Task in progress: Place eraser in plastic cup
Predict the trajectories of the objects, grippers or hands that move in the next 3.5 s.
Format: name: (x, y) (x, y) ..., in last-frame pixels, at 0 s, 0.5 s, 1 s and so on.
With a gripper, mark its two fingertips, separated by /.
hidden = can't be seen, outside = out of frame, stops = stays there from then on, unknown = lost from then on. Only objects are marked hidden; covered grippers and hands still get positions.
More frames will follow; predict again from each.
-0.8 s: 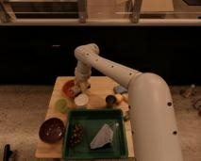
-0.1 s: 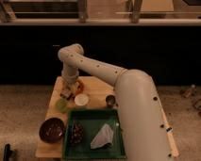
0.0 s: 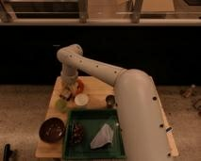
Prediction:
white eraser with dark sleeve: (66, 94) (63, 98) (62, 101) (59, 103) (58, 104) stops
robot's right gripper: (67, 91)/(66, 90) (64, 95)/(62, 94) (62, 98)/(60, 98) (59, 100)/(57, 99) (57, 101)/(56, 101) (58, 102)/(56, 102) (63, 103)/(51, 102) (67, 102)/(46, 101)

